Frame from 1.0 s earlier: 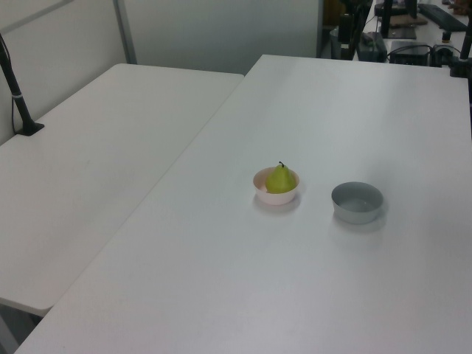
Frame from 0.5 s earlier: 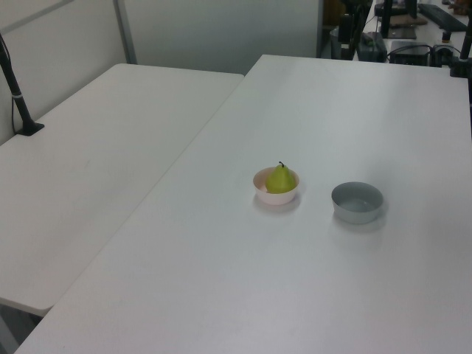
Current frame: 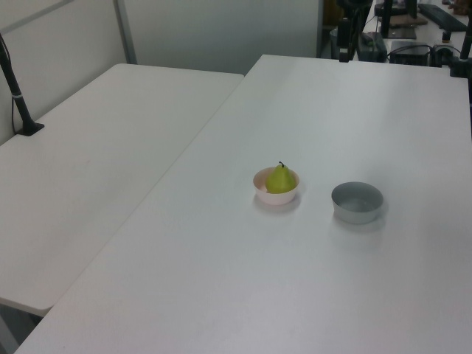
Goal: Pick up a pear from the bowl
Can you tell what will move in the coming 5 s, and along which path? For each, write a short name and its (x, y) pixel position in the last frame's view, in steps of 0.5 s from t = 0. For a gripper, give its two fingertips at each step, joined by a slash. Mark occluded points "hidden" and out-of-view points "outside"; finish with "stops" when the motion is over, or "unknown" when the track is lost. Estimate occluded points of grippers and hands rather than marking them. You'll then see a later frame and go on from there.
green pear: (280, 181) (280, 181) (280, 181) (280, 181) (280, 181) (280, 181) (280, 181) (280, 181) (279, 180) (278, 175) (278, 162)
gripper: (353, 48)/(344, 62) (330, 80)/(325, 96) (307, 117)/(301, 135) (294, 142)/(287, 161) (287, 156)/(280, 175) (284, 167)/(278, 186) (284, 171)/(279, 190) (283, 172)/(278, 189) (282, 172)/(278, 188) (280, 168)/(275, 184) (280, 154)/(275, 169)

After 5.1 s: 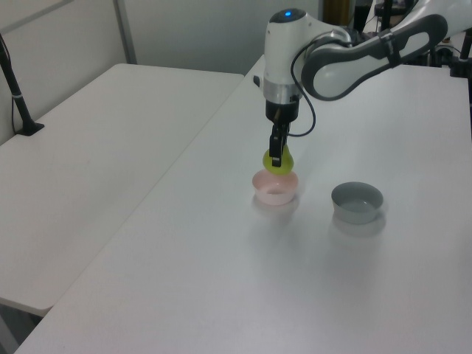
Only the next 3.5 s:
green pear: (278, 159) (285, 135) (296, 113) (297, 120) (292, 134) (290, 139) stops
gripper: (281, 150)/(276, 165) (289, 127)/(282, 141) (299, 106)/(293, 119) (302, 111)/(296, 124) (296, 126)/(289, 140) (295, 129)/(288, 144) (294, 122)/(285, 139) (308, 85)/(299, 101)

